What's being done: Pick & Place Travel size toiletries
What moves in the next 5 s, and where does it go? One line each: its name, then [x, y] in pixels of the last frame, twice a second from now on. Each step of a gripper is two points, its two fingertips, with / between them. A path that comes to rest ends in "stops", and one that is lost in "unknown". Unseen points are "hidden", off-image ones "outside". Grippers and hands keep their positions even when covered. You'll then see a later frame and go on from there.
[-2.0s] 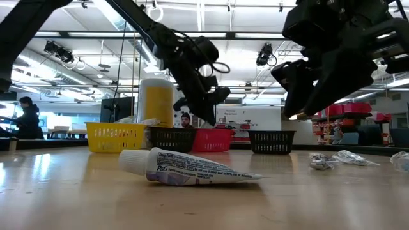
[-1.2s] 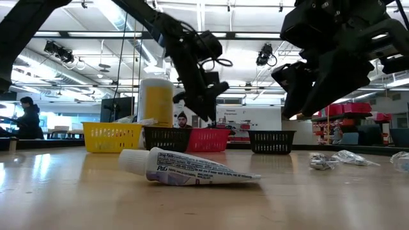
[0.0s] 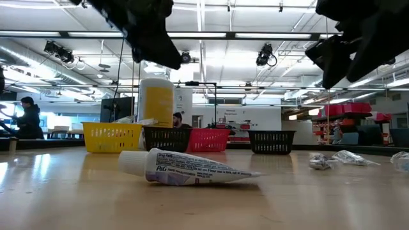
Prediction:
small clear plastic packet: [323, 162] [323, 162] [323, 162] [303, 150] [272, 109] [266, 123] hidden hidden hidden hidden hidden
robot's left gripper: [179, 68]/[182, 62] [175, 82]/[175, 75] [173, 83]/[173, 76] [173, 84]/[174, 77] [174, 83]/[175, 76] [175, 82]/[176, 75] [175, 82]/[176, 75] [174, 83]/[177, 75] [182, 69]/[181, 54] [206, 77]/[202, 57] [162, 111]/[153, 97]
robot's right gripper: [347, 81]/[325, 87] [338, 136]/[312, 135] [338, 176]/[314, 170] [323, 168]/[314, 166] [275, 105]/[274, 103] [272, 131]/[272, 130] [271, 144]/[271, 141] [272, 134]/[271, 130] [269, 106]/[267, 105] [279, 95]/[274, 97] [297, 83]/[285, 90]

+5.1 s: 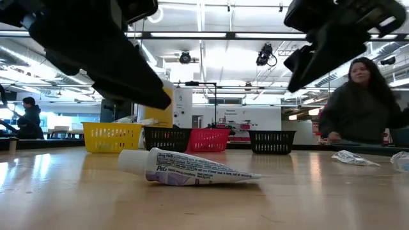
plastic-wrapped toothbrush: [403, 162] [403, 162] [400, 163] [398, 163] [388, 162] [264, 94] [232, 80] [219, 79] [208, 76] [203, 77] [199, 78]
robot's left gripper: [165, 106]/[157, 92] [198, 52]/[199, 37] [152, 30]/[151, 18] [123, 22]/[122, 12] [111, 36]/[112, 27] [122, 49]/[124, 40] [181, 47]/[184, 38] [214, 76]/[221, 60] [217, 84]/[223, 71] [217, 85]/[218, 82] [212, 87]/[214, 84]
robot's right gripper: [304, 82]/[291, 90] outside outside outside [400, 167]/[399, 167] [273, 102]/[273, 102] [243, 93]/[243, 93] [232, 90]/[232, 90] [226, 82]/[226, 82] [226, 82]/[226, 81] [230, 82]/[229, 75]

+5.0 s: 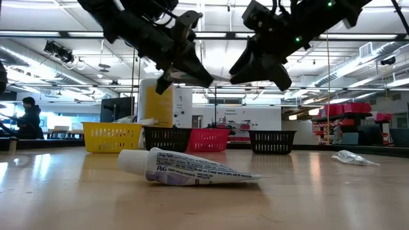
white toothpaste tube: [189, 168] [189, 168] [189, 168] [189, 168] [189, 168] [189, 168] [189, 168] [189, 168] [190, 167] [188, 154] [183, 135]
plastic-wrapped toothbrush: [199, 78] [157, 56] [119, 74] [119, 108] [125, 120] stops
robot's left gripper: [211, 85]/[212, 83] [155, 56]/[157, 55] [122, 77]/[125, 77] [114, 115]/[117, 115] [118, 131]/[122, 132] [118, 114]/[126, 117] [160, 84]/[165, 83] [182, 54]/[186, 43] [191, 118]/[191, 108] [146, 164]/[135, 165] [137, 168]/[132, 168]
robot's right gripper: [232, 82]/[231, 74] [253, 106]/[249, 95] [254, 108]/[250, 100] [255, 109]/[250, 101] [256, 109]/[251, 102] [260, 111]/[251, 105] [266, 115]/[256, 110] [285, 121]/[272, 119] [293, 117]/[277, 118] stops

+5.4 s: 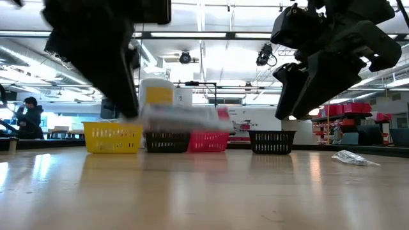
white toothpaste tube: [179, 119] [186, 72] [195, 88] [203, 106] [207, 125] [206, 138] hidden hidden hidden hidden hidden
small clear plastic packet: [353, 158] [353, 158] [353, 158] [353, 158] [353, 158] [353, 158] [354, 158] [354, 158] [347, 152] [337, 142] [328, 134]
robot's left gripper: [136, 121]/[134, 119] [162, 73]/[164, 72] [178, 87]/[180, 88] [195, 101]/[197, 101] [194, 128]/[197, 129] [191, 131]/[197, 132] [186, 84]/[193, 82] [162, 73]/[168, 71] [157, 76]/[163, 71] [160, 72]/[166, 66] [160, 70]/[166, 65]
robot's right gripper: [295, 116]/[279, 117] [293, 113]/[276, 115] [280, 113]/[269, 111] [269, 115]/[262, 110] [281, 126]/[272, 120] [316, 140]/[304, 133] [383, 149]/[351, 142] [374, 155]/[341, 148] [374, 169]/[347, 164] [368, 167]/[360, 165] [305, 126]/[299, 125]

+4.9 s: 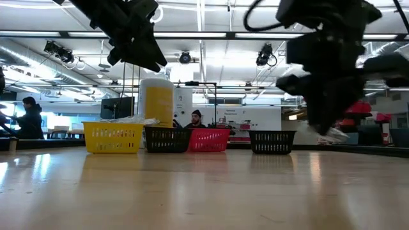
robot's left gripper: [160, 70]/[166, 65] [160, 70]/[166, 65] [160, 70]/[166, 65] [160, 70]/[166, 65] [161, 70]/[165, 65] [151, 21]/[153, 13] [123, 16]/[123, 8] [108, 31]/[106, 23] [110, 53]/[107, 47] [111, 59]/[109, 54] [111, 60]/[109, 54]
robot's right gripper: [322, 135]/[315, 134] [258, 103]/[256, 102] [261, 124]/[261, 124] [266, 135]/[266, 134] [263, 114]/[265, 114] [268, 48]/[267, 53] [308, 11]/[303, 18] [320, 30]/[314, 36] [327, 41]/[320, 47] [322, 59]/[316, 64] [315, 64]/[311, 69]

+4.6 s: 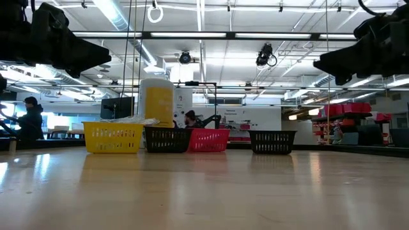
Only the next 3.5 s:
robot's right gripper: [320, 59]/[314, 65] [315, 65]/[311, 71] stops

